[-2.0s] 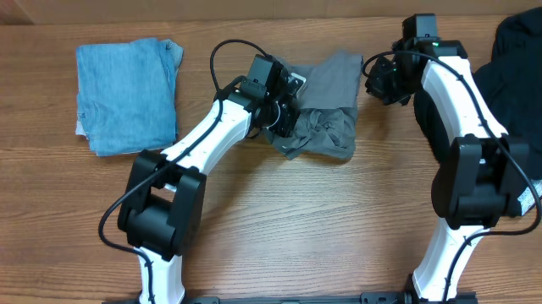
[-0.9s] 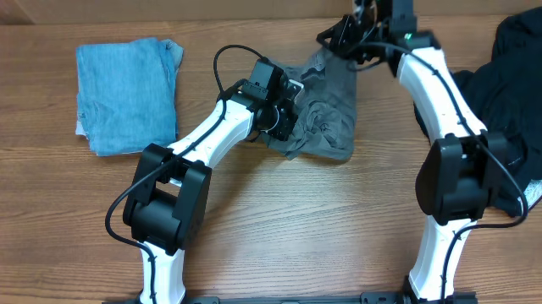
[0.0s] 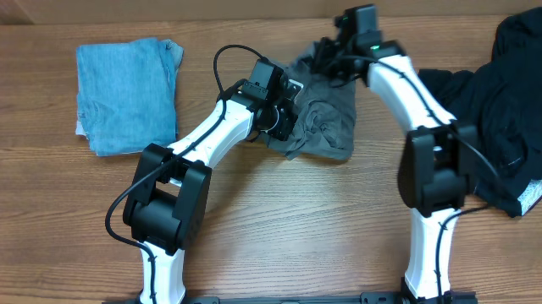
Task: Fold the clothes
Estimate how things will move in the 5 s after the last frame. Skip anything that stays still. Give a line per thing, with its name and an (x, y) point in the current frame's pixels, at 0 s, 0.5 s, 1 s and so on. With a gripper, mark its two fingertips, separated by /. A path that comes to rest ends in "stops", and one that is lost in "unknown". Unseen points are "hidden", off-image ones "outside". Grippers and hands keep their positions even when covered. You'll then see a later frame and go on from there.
grey garment: (308, 104) (307, 102) (306, 99) (305, 100) (305, 104) (304, 107) (303, 107) (304, 108) (304, 110) (300, 107) (294, 104)
robot's left gripper: (291, 127)/(291, 127) (290, 127)/(291, 127) (282, 64)/(288, 67) (280, 81)/(293, 86) (276, 97)/(280, 97) (248, 98)/(250, 98) (272, 58)/(273, 58) (309, 75)/(309, 75) (303, 88)/(303, 88) (278, 83)/(278, 83) (278, 83)/(279, 83)
robot's right gripper: (306, 62)/(306, 62) (295, 48)/(295, 48) (354, 56)/(354, 56) (361, 70)/(361, 70) (333, 133)/(333, 133) (356, 148)/(356, 148) (366, 109)/(366, 109) (330, 128)/(330, 128) (340, 163)/(340, 163) (347, 167)/(347, 167) (308, 119)/(308, 119)

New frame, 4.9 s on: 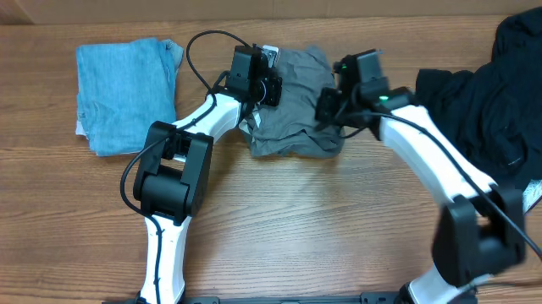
grey garment: (295, 104) (289, 106) (285, 109) stops
robot's left gripper: (278, 83)/(279, 83) (278, 84)/(279, 84) (275, 66)/(275, 66) (278, 111)/(278, 111) (268, 148)/(268, 148) (261, 155)/(261, 155) (256, 95)/(257, 95) (226, 95)/(258, 98) (235, 105)/(264, 103) (229, 105)/(259, 102) (231, 108)/(260, 105)
robot's right gripper: (316, 111)/(316, 111) (282, 159)/(282, 159) (310, 90)/(310, 90) (320, 72)/(320, 72) (315, 84)/(315, 84) (324, 86)/(324, 86) (355, 60)/(375, 69) (361, 81)/(389, 96) (351, 84)/(380, 96) (337, 86)/(367, 95) (338, 87)/(368, 96)

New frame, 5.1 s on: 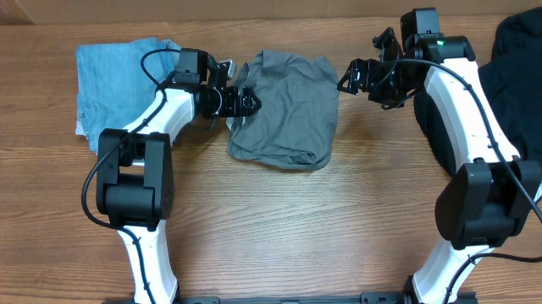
grey garment: (285, 110) (292, 110) (295, 110) (298, 110) (267, 82) (162, 55) (112, 56) (113, 66) (119, 82) (124, 98) (126, 105)
robot's left gripper: (233, 108)/(261, 105) (247, 107)/(275, 106) (255, 107)/(282, 106) (277, 112)/(278, 112) (250, 77)/(251, 77) (127, 22)/(128, 21) (78, 44)/(78, 42) (115, 101)/(115, 99) (116, 167)/(115, 126) (84, 118)/(84, 118) (102, 139)/(102, 139)
robot's right gripper: (338, 88)/(368, 97) (345, 123)/(346, 123) (321, 128)/(321, 128) (315, 131)/(315, 131) (359, 86)/(359, 86) (362, 88)/(362, 88) (360, 91)/(360, 91) stops

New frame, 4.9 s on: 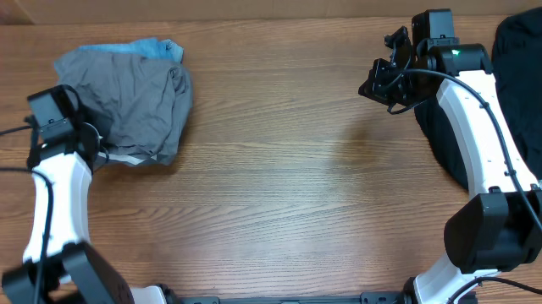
grey garment: (126, 105) (125, 108) (124, 111) (123, 111) (122, 112) (118, 112) stops
robot's left gripper: (97, 128)/(98, 128) (97, 145)/(97, 145) (87, 81)/(87, 81) (105, 90)/(105, 90) (105, 61)/(106, 61) (184, 85)/(184, 85) (193, 68)/(193, 68) (185, 172)/(186, 172) (178, 203)/(224, 209) (173, 221)/(219, 227) (139, 193)/(188, 194)
robot's right gripper: (360, 92)/(360, 92) (336, 86)/(336, 86) (197, 107)/(198, 107) (176, 110)/(176, 110) (232, 107)/(232, 107) (251, 104)/(251, 104) (277, 115)/(277, 115) (376, 126)/(376, 126) (373, 219)/(416, 196) stops

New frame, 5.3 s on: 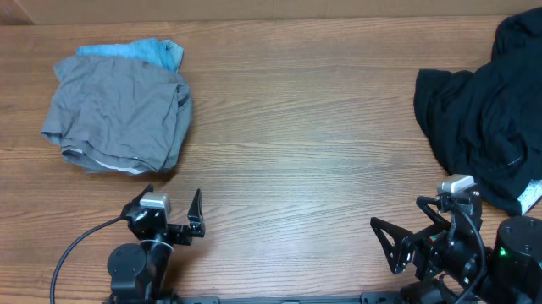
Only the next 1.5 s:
robot's right gripper: (372, 221)/(416, 199) (372, 221)/(416, 199) (382, 223)/(429, 205) (369, 196)/(414, 178)

